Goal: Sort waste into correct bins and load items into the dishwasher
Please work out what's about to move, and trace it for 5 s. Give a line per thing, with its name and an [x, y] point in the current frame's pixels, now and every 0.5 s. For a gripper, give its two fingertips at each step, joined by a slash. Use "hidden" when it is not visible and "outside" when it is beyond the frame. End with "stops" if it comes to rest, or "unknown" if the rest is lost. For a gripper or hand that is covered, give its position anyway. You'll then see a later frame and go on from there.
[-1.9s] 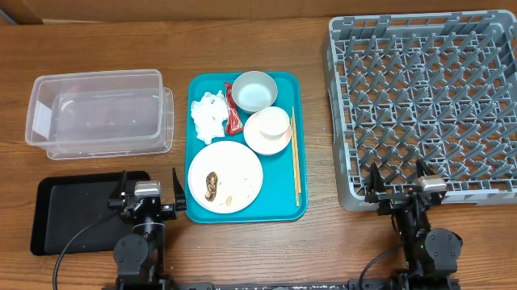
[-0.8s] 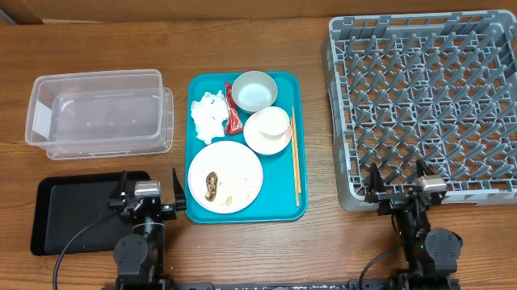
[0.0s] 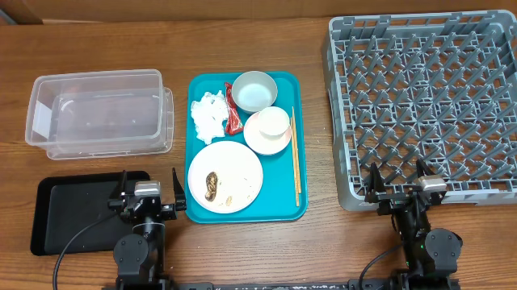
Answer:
robot's left gripper: [127, 172]/[172, 169] [127, 172]/[172, 169] [190, 169]/[219, 187] [197, 172]/[220, 191] [174, 163]/[211, 162] [204, 158]/[240, 154] [220, 160]/[264, 164] [247, 170]/[269, 173] [251, 180]/[268, 183] [253, 187]/[266, 189] [254, 184]/[266, 186]

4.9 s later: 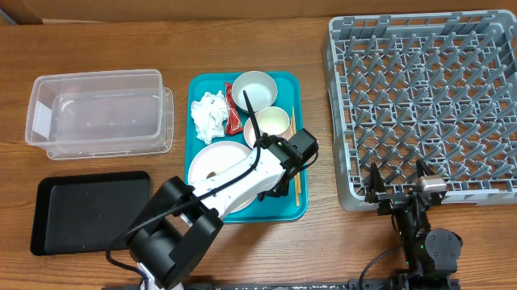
large white plate: [225, 176] [225, 176] [225, 176] [225, 178] [222, 182] [217, 176] [212, 171] [196, 165] [156, 166] [132, 171] [112, 175]
brown food scrap: [211, 186] [211, 186] [211, 186] [211, 186] hidden hidden [191, 188] [176, 186] hidden hidden [111, 206]
white rice: [229, 186] [229, 186] [229, 186] [228, 187] [225, 191] [220, 186] [215, 180] [199, 176] [159, 178] [135, 182] [117, 186]
robot's left gripper: [253, 185]/[265, 187] [253, 186]/[264, 187] [254, 186]/[264, 187] [255, 190]/[258, 190] [257, 189]/[257, 189] [253, 186]/[253, 186] [248, 178]/[249, 178] [239, 168]/[240, 168] [194, 159]/[195, 159] [161, 146]/[161, 146] [143, 146]/[143, 146]

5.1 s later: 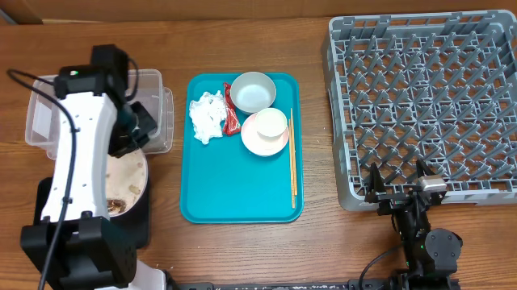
large white plate: [108, 176] [103, 176] [103, 182] [102, 186] [101, 189] [99, 189] [99, 188] [99, 188] [138, 171] [195, 162] [220, 165]
brown food scrap: [111, 206] [103, 209] [105, 213] [96, 222] [87, 231] stops
white rice: [113, 187] [102, 194] [103, 205] [103, 211] [104, 217] stops
robot's left gripper: [140, 147]/[140, 146] [123, 146]/[124, 146] [111, 151]/[111, 151] [100, 156]/[100, 156] [90, 160]/[90, 159] [83, 166]/[83, 165] [80, 167]/[80, 167] [80, 167]/[80, 166] [126, 152]/[126, 152] [203, 149]/[204, 149] [254, 171]/[254, 171]

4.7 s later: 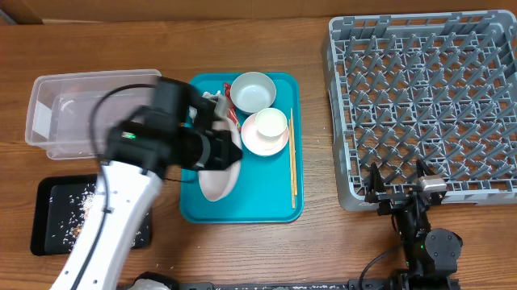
large white plate: [219, 159] [220, 169] [222, 180] stops
robot's left gripper: [238, 153]/[238, 153] [261, 177]/[261, 177] [252, 187]/[260, 189] [248, 185]/[250, 186] [214, 141]/[247, 138] [216, 94]/[247, 88] [207, 107]/[232, 104] [195, 111]/[218, 105] [201, 114]/[221, 107] [202, 119]/[223, 112] [206, 114]/[223, 108]

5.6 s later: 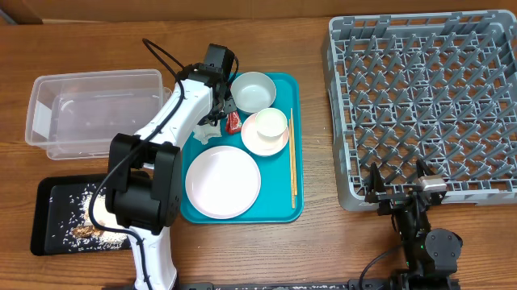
crumpled white napkin: [212, 110] [209, 106] [162, 108] [134, 111] [134, 115] stops
crumpled white napkin: [205, 121] [203, 121] [203, 121] [203, 121] [203, 121] [202, 122] [201, 126] [184, 125] [142, 117] [126, 123] [124, 121]
robot's left gripper: [215, 113]/[215, 113] [210, 102]/[210, 102] [171, 87]/[171, 87] [103, 111]/[135, 84] [179, 101]/[206, 94] [192, 118]/[215, 114] [199, 126]/[210, 124] [201, 114]/[201, 114] [139, 81]/[143, 79] [104, 117]/[135, 89] [149, 103]/[186, 78]

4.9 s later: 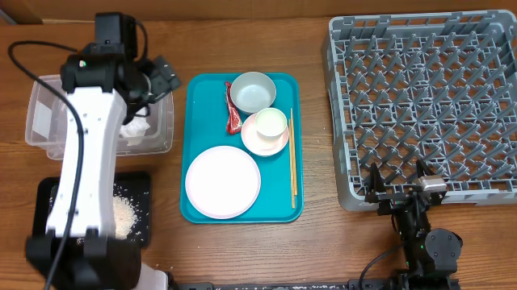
robot's left gripper: [140, 106]/[175, 80] [166, 114]/[205, 92] [167, 116]/[206, 95] [120, 118]/[156, 91] [75, 137]/[108, 103] stops
robot's right gripper: [374, 163]/[417, 160] [374, 163]/[417, 160] [374, 163]/[417, 160] [374, 163]/[417, 160] [374, 163]/[417, 160] [374, 163]/[417, 160] [374, 163]/[417, 160] [327, 218]/[354, 176] [324, 272]/[332, 222] [340, 214]/[371, 170] [349, 141]/[380, 96]

